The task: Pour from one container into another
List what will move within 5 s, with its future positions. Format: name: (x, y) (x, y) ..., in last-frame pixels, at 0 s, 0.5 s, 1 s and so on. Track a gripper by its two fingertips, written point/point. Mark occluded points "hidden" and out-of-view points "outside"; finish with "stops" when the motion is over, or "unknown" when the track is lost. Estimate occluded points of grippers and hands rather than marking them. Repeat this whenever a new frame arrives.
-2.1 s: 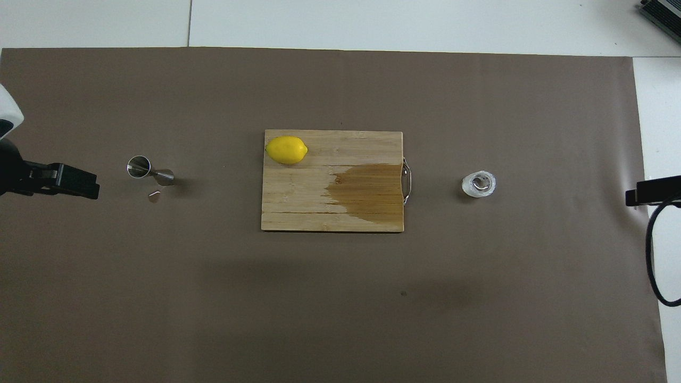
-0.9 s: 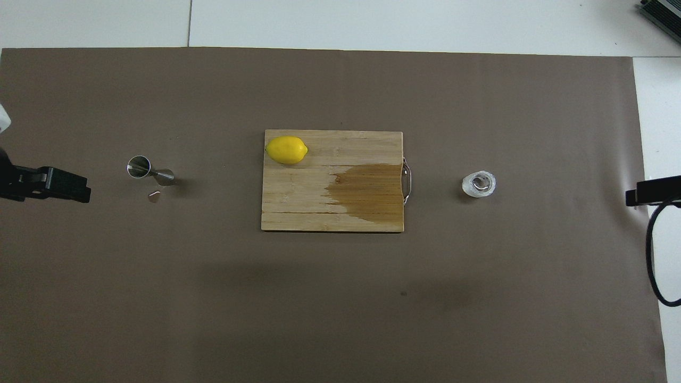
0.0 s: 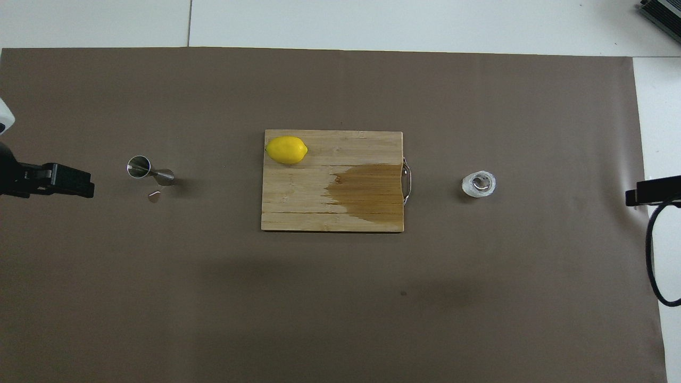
robot's left gripper: (100, 188)/(43, 196) (104, 194)/(59, 221) (108, 177)/(83, 223) (119, 156)/(114, 206) (109, 145)/(122, 191) (107, 154)/(129, 191) (105, 156)/(133, 189) (111, 161)/(140, 191) (126, 161)/(154, 189) (124, 161)/(153, 189) (121, 158)/(151, 185)

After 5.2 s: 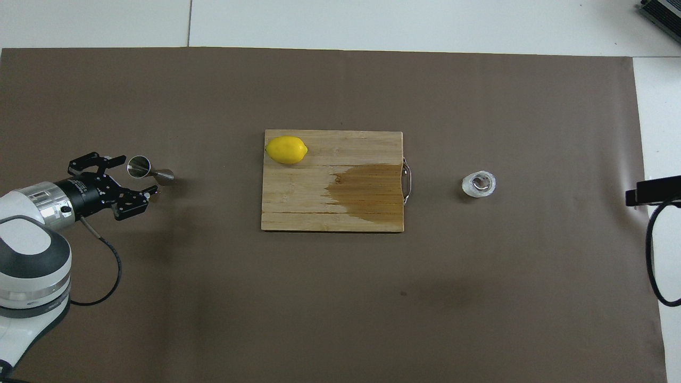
steel jigger: (150, 170) (150, 170) (150, 170) (151, 168) (156, 163) (175, 151) (202, 142) (261, 147) (330, 166) (347, 174) (360, 185)
robot's left gripper: (122, 157)/(153, 184) (127, 156)/(158, 182) (129, 157)/(157, 180) (138, 161)/(154, 173) (139, 149)/(155, 163) (165, 133)/(178, 148) (224, 125)/(237, 144) (291, 139)/(305, 157) (327, 156)/(342, 173) (343, 161)/(357, 177) (355, 174)/(369, 189)

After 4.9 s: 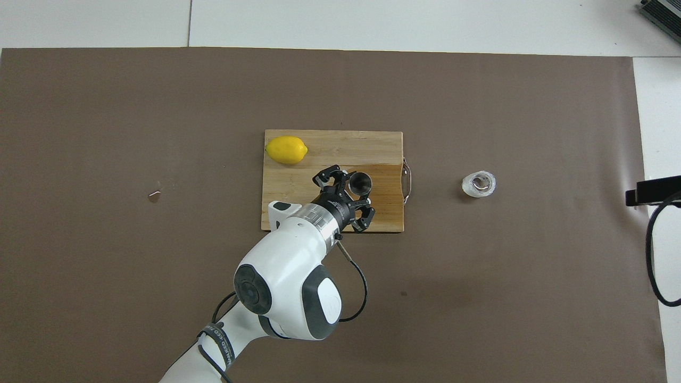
robot's left gripper: (355, 172)/(368, 188) (356, 173)/(369, 188) (356, 173)/(369, 188) (347, 167)/(374, 198) (353, 160)/(381, 194) (328, 147)/(351, 187) (290, 131)/(298, 178) (242, 128)/(227, 175) (203, 157)/(161, 182) (156, 175)/(105, 182) (117, 171)/(59, 171)
robot's right gripper: outside/(630, 196) outside/(630, 196) outside/(627, 197) (679, 182)/(626, 200) (666, 145)/(631, 189) (617, 139)/(604, 188) (545, 154)/(549, 195) (491, 160)/(498, 197) (479, 167)/(486, 201) (470, 170)/(475, 204) (466, 177)/(469, 196)

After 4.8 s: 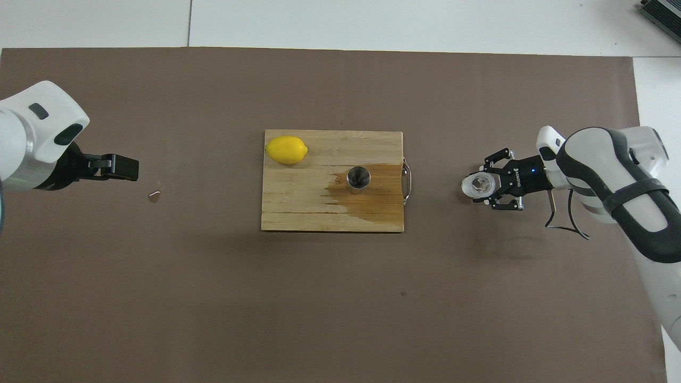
small clear glass: (479, 185) (471, 184) (452, 174) (416, 176) (394, 177) (379, 178) (372, 179) (370, 180) (369, 179) (371, 177) (374, 174)
robot's left gripper: (131, 173)/(76, 174) (112, 160)/(54, 160) (102, 158)/(45, 158) (103, 165)/(46, 165) (100, 172)/(39, 173) (98, 175)/(37, 176) (96, 175)/(35, 176) (100, 175)/(40, 176) (107, 181)/(46, 180) stops
robot's right gripper: (468, 174)/(472, 200) (461, 174)/(463, 193) (439, 165)/(440, 186) (414, 170)/(413, 191) (401, 170)/(396, 191) (389, 169)/(383, 191) (385, 170)/(379, 192) stops

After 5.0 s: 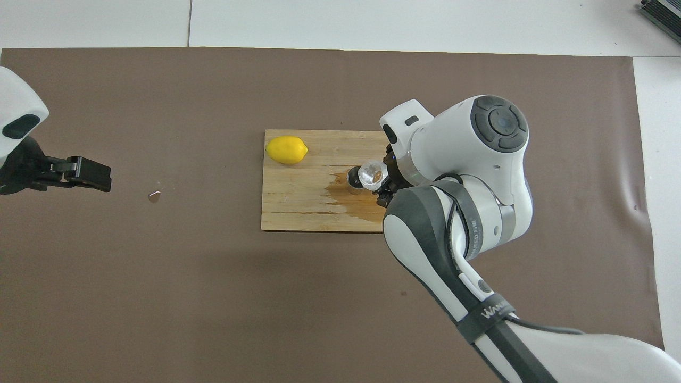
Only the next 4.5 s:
small clear glass: (372, 174) (393, 169) (447, 170) (474, 185) (490, 193) stops
robot's right gripper: (381, 167)/(376, 189) (392, 161)/(391, 184) (438, 159)/(440, 180) (474, 173)/(476, 193) (479, 181)/(482, 202) (481, 169)/(484, 206) (500, 177)/(495, 213) (527, 185)/(507, 213) (551, 207)/(513, 224) (615, 210)/(561, 209)

